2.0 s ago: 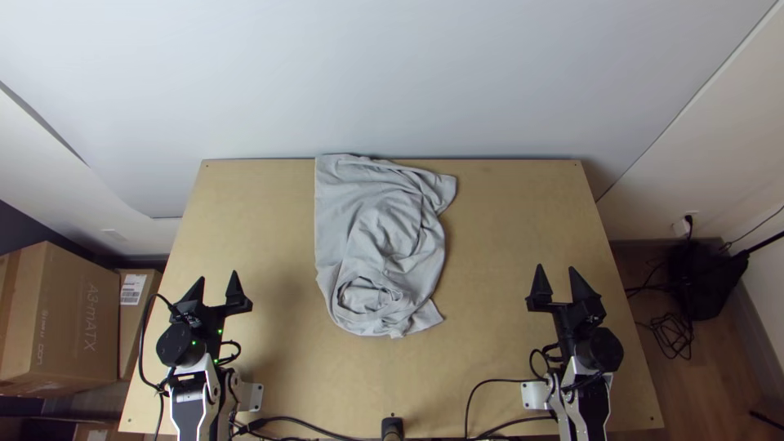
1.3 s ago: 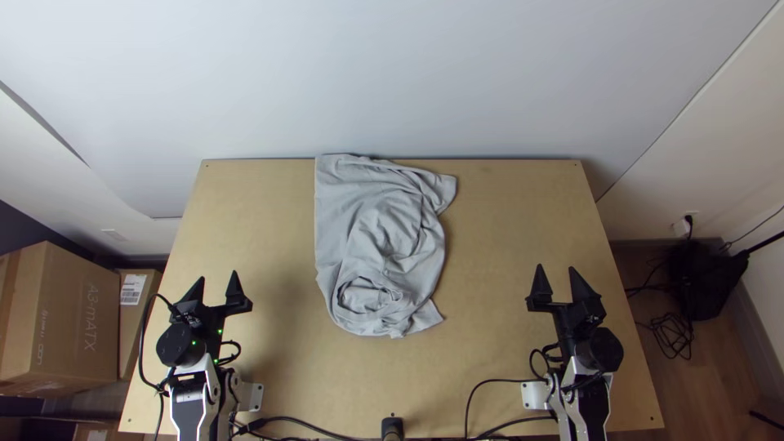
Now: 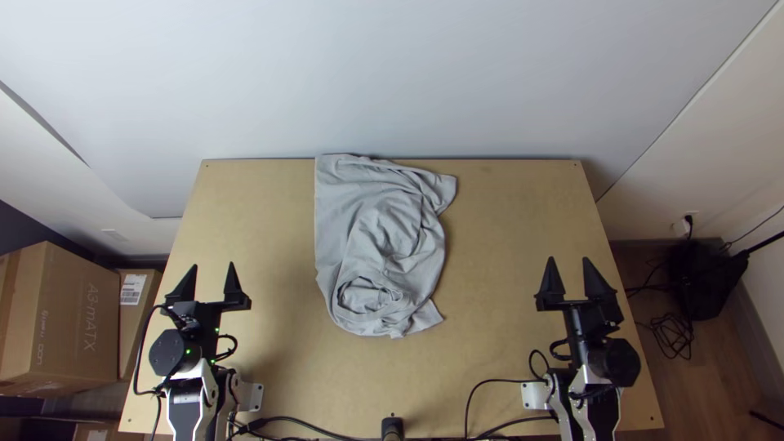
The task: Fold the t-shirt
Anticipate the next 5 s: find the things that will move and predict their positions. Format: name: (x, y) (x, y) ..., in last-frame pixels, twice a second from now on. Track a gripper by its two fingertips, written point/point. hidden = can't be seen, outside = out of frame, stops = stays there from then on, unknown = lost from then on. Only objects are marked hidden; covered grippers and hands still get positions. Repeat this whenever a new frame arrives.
light grey t-shirt: (380, 243) (380, 243) (380, 243) (380, 243) (380, 243) (380, 243) (380, 243) (380, 243) (390, 245) (412, 252) (418, 257)
robot's left gripper: (199, 264)/(240, 263) (181, 228)/(226, 230) (179, 180)/(226, 183) (180, 168)/(224, 166) (171, 170)/(215, 165) (173, 173)/(217, 166) (178, 172)/(221, 166) (202, 174)/(244, 173) (285, 170)/(320, 178) (337, 177)/(367, 186) (374, 183)/(401, 195)
robot's right gripper: (549, 255)/(586, 256) (572, 216)/(614, 216) (559, 147)/(601, 145) (459, 165)/(493, 162) (397, 219)/(427, 221) (379, 234)/(408, 237) (368, 236)/(397, 239) (385, 243)/(413, 247) (435, 255)/(464, 263) (470, 277)/(498, 287) (475, 279)/(502, 287)

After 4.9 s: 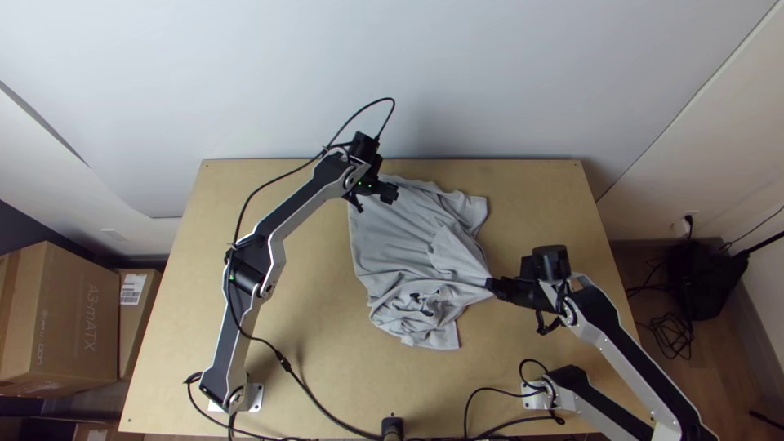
light grey t-shirt: (418, 257) (419, 258) (421, 262) (421, 262) (421, 261) (421, 261) (421, 261) (421, 261) (428, 241) (409, 175) (396, 206)
robot's left gripper: (369, 183)/(396, 195) (383, 178)/(409, 189) (394, 180)/(420, 192) (396, 181)/(422, 193) (388, 189)/(414, 199) (409, 192)/(435, 202) (406, 199)/(432, 209) (405, 197)/(431, 207) (376, 143)/(408, 151) (299, 91)/(299, 91) (212, 149)/(212, 149)
robot's right gripper: (475, 281)/(503, 290) (473, 279)/(498, 286) (462, 290)/(486, 293) (461, 293)/(484, 295) (467, 283)/(492, 291) (465, 285)/(490, 294) (465, 287)/(489, 295) (467, 285)/(491, 294) (485, 256)/(510, 266) (511, 174)/(543, 175) (525, 165)/(558, 155)

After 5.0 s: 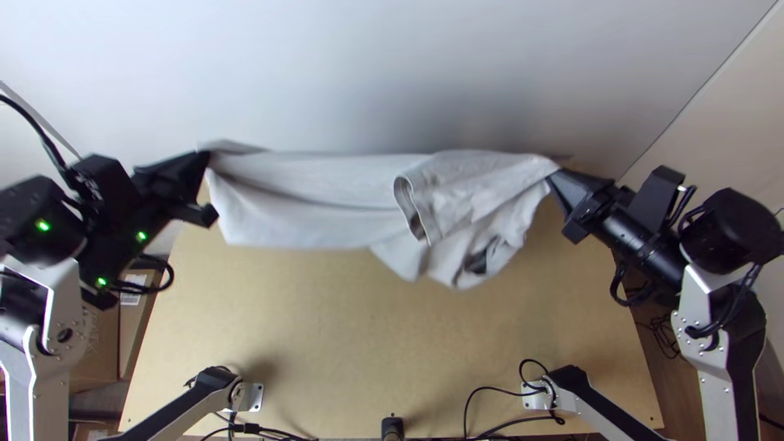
light grey t-shirt: (396, 206) (401, 306) (397, 308) (393, 310) (392, 310) (392, 310) (392, 310) (392, 310) (393, 310) (392, 281) (374, 190)
robot's left gripper: (212, 149)/(212, 149) (279, 282)/(279, 282) (279, 291)/(306, 306) (272, 273)/(301, 284) (265, 267)/(295, 277) (256, 267)/(285, 275) (272, 271)/(295, 278) (281, 285)/(304, 295) (282, 283)/(305, 294) (252, 224)/(282, 225) (198, 142)/(198, 142)
robot's right gripper: (525, 165)/(558, 155) (457, 278)/(486, 273) (448, 302)/(477, 298) (447, 294)/(476, 289) (447, 301)/(476, 296) (447, 300)/(477, 295) (451, 303)/(481, 299) (451, 303)/(482, 299) (454, 300)/(485, 297) (479, 241)/(510, 243) (503, 122)/(541, 124)

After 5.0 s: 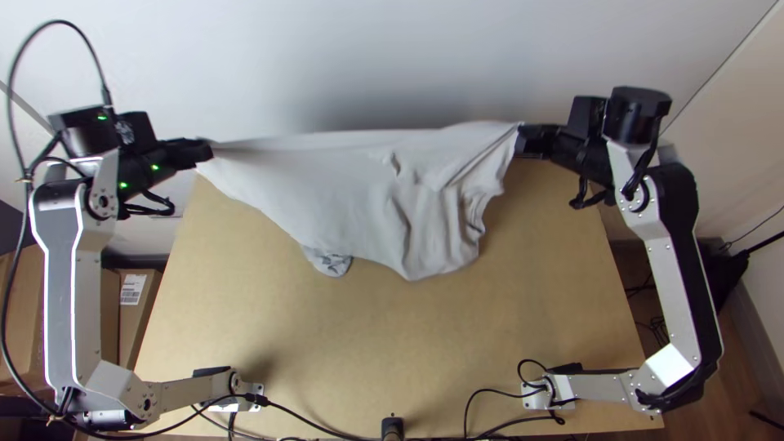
light grey t-shirt: (374, 190) (358, 146) (380, 253) (388, 333) (388, 334) (385, 288) (385, 251) stops
robot's left gripper: (198, 142)/(198, 142) (109, 94)/(109, 94) outside (219, 256)/(219, 256) (265, 236)/(265, 236) (277, 196)/(277, 196) (274, 164)/(298, 160) (260, 150)/(286, 143) (218, 130)/(252, 121) (193, 148)/(232, 142) (189, 156)/(228, 149)
robot's right gripper: (503, 122)/(541, 124) (561, 44)/(612, 42) (744, 156)/(782, 134) (526, 206)/(564, 199) (474, 215)/(503, 216) (467, 169)/(494, 175) (466, 138)/(490, 145) (492, 132)/(519, 142) (523, 183)/(552, 200) (502, 284)/(529, 301) (481, 311)/(509, 323)

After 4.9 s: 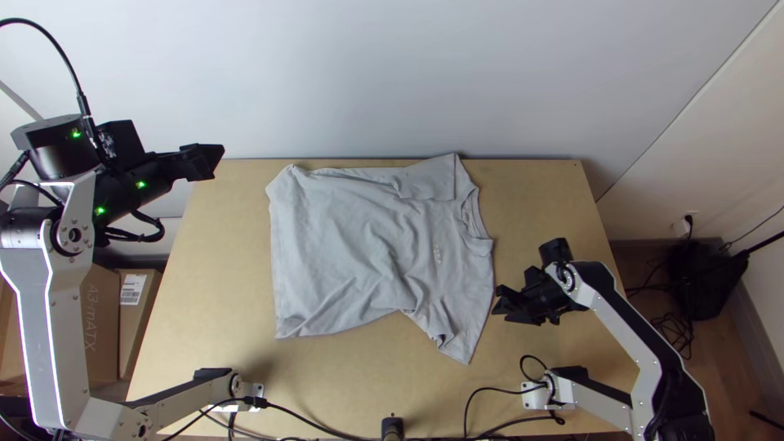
light grey t-shirt: (383, 249) (383, 249) (383, 249) (385, 249) (386, 249) (387, 249) (387, 247) (385, 236) (379, 205) (367, 153) (372, 141)
robot's left gripper: (190, 155)/(229, 148) (185, 167)/(224, 160) (216, 259)/(254, 266) (236, 335)/(266, 354) (260, 333)/(287, 347) (265, 334)/(291, 349) (270, 329)/(296, 345) (256, 286)/(286, 292) (215, 214)/(251, 216) (141, 128)/(189, 125) (65, 90)/(126, 84)
robot's right gripper: (484, 308)/(512, 321) (468, 317)/(496, 326) (459, 315)/(488, 322) (466, 311)/(495, 319) (471, 308)/(499, 316) (472, 304)/(501, 313) (476, 294)/(505, 304) (488, 275)/(516, 282) (505, 208)/(537, 212) (531, 102)/(571, 103) (596, 30)/(649, 28)

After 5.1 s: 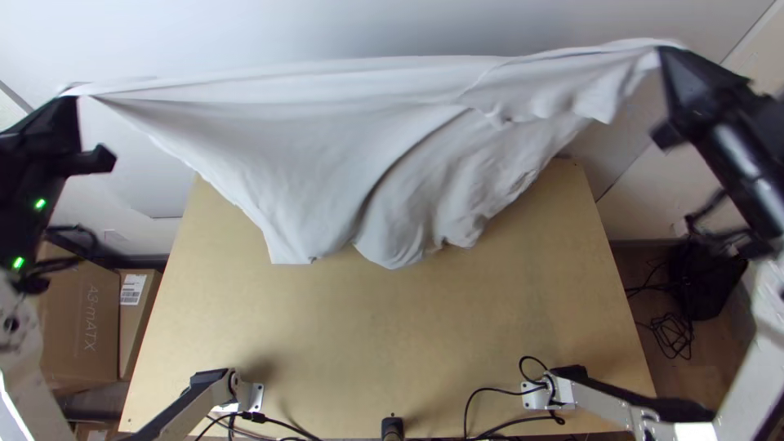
light grey t-shirt: (374, 141) (374, 243) (377, 305) (386, 309) (390, 296) (390, 267) (394, 251) (394, 258) (394, 265) stops
robot's left gripper: (36, 94)/(102, 88) outside (174, 223)/(219, 224) (239, 228)/(270, 226) (248, 198)/(276, 194) (258, 177)/(284, 172) (267, 172)/(294, 167) (265, 184)/(292, 178) (263, 205)/(291, 199) (263, 223)/(291, 218) (255, 221)/(284, 216)
robot's right gripper: (635, 34)/(691, 31) outside (553, 188)/(594, 178) (487, 212)/(516, 212) (472, 171)/(498, 175) (473, 151)/(498, 158) (484, 145)/(508, 154) (483, 163)/(508, 173) (484, 180)/(510, 190) (482, 209)/(508, 219) (495, 219)/(522, 230)

